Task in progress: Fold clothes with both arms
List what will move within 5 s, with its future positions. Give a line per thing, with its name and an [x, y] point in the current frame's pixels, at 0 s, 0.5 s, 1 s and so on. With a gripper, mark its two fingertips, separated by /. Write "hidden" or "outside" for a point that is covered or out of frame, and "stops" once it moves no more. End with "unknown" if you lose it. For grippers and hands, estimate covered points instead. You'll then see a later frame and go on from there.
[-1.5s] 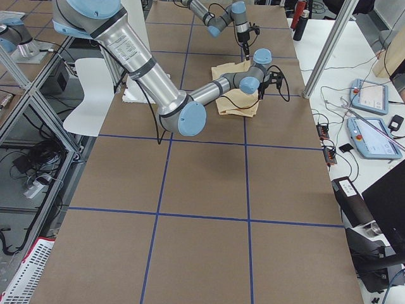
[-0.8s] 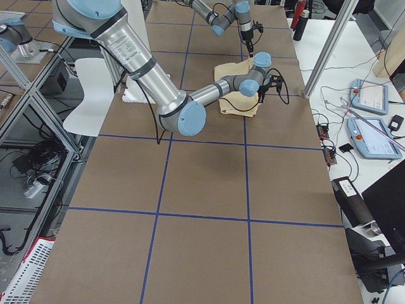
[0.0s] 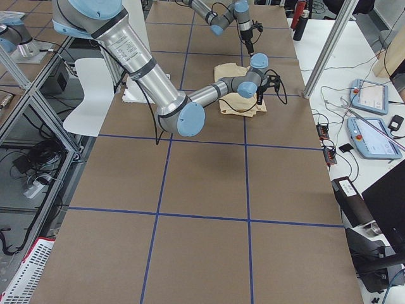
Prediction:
pale yellow shirt: [239, 89] [239, 89] [239, 89] [239, 89] [239, 89] [239, 89] [237, 91] [226, 96] [213, 103] [201, 106] [192, 108]
robot's left gripper: [250, 55]/[252, 58] [250, 53]/[252, 58] [248, 50]/[250, 54] [248, 49]/[250, 53] [247, 49]/[249, 53] [246, 50]/[247, 54] [245, 51]/[247, 55] [244, 51]/[246, 55] [243, 52]/[244, 56] [242, 52]/[244, 56] [229, 59]/[230, 62]
robot's right gripper: [261, 100]/[260, 103] [259, 96]/[259, 108] [245, 97]/[244, 110] [231, 100]/[229, 113] [227, 102]/[225, 114] [226, 107]/[225, 110] [223, 107]/[223, 107] [204, 110]/[204, 110] [176, 107]/[176, 108] [154, 108]/[154, 108] [176, 98]/[171, 107]

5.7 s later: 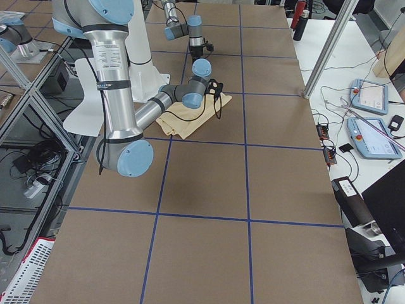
pale yellow shirt: [192, 108] [192, 108] [192, 108] [192, 108] [192, 108] [192, 108] [196, 107] [201, 106] [206, 104] [215, 100] [224, 96]
robot's left gripper: [198, 74]/[201, 77] [195, 76]/[199, 80] [196, 77]/[199, 82] [196, 79]/[200, 83] [197, 80]/[201, 84] [199, 82]/[200, 84] [202, 83]/[202, 83] [214, 85]/[214, 85] [226, 81]/[226, 81] [240, 82]/[240, 82] [252, 82]/[252, 82]

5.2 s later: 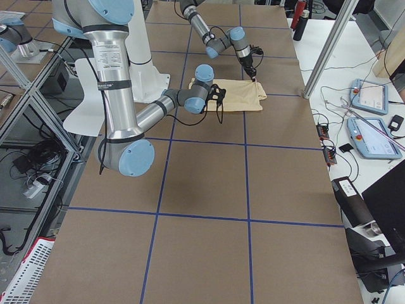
robot's left gripper: [254, 82]/[254, 82] [254, 80]/[257, 82] [246, 69]/[251, 72] [224, 65]/[229, 67] [201, 74]/[206, 76] [193, 79]/[197, 82] [192, 80]/[196, 83] stops
robot's right gripper: [208, 98]/[203, 112] [210, 99]/[204, 112] [210, 96]/[205, 109] [209, 94]/[205, 107] [210, 92]/[205, 106] [210, 92]/[205, 106] [210, 92]/[206, 106] [211, 93]/[206, 106] [210, 93]/[205, 106] [207, 91]/[200, 103] [198, 93]/[191, 103]

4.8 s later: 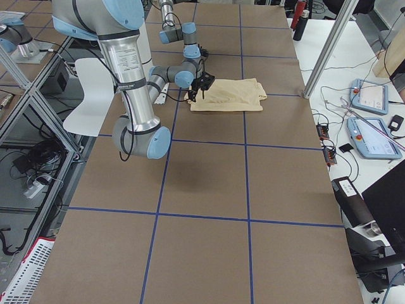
robot's right gripper: [203, 91]/[196, 102] [196, 95]/[188, 105] [195, 100]/[188, 109] [195, 100]/[189, 109] [195, 99]/[189, 107] [194, 101]/[190, 106] [193, 103]/[193, 103] [193, 103]/[193, 103] [196, 101]/[193, 105] stops

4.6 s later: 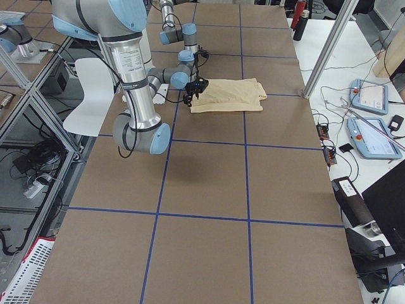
robot's left gripper: [195, 83]/[195, 83] [195, 83]/[195, 83] [195, 83]/[195, 83] [195, 83]/[195, 83] [195, 83]/[195, 83] [195, 83]/[195, 83] [195, 83]/[196, 83] [195, 83]/[196, 83] [195, 82]/[195, 82] [188, 81]/[188, 82] [181, 82]/[181, 82]
robot's right gripper: [197, 98]/[190, 107] [198, 98]/[191, 107] [198, 99]/[191, 108] [197, 100]/[191, 108] [197, 101]/[192, 107] [196, 102]/[192, 107] [197, 102]/[193, 107] [196, 103]/[195, 104] [194, 100]/[194, 100] [190, 99]/[190, 99] [185, 98]/[185, 99]

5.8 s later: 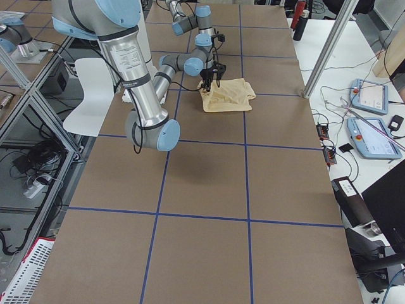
pale yellow shirt: [226, 94] [230, 94] [234, 94] [237, 94] [238, 94] stops
robot's left gripper: [214, 71]/[214, 71] [234, 76]/[234, 76] [242, 75]/[242, 76] [246, 78]/[246, 78] [251, 74]/[251, 74] [251, 74]/[251, 75] [251, 74]/[251, 75] [249, 68]/[253, 71] [247, 59]/[250, 62] stops
robot's right gripper: [211, 91]/[211, 91] [235, 93]/[235, 93] [247, 97]/[247, 97] [249, 96]/[249, 97] [250, 94]/[250, 94] [252, 94]/[252, 95] [254, 95]/[254, 95] [255, 83]/[253, 92] [244, 80]/[243, 91] [239, 87]/[241, 96] [246, 87]/[248, 96]

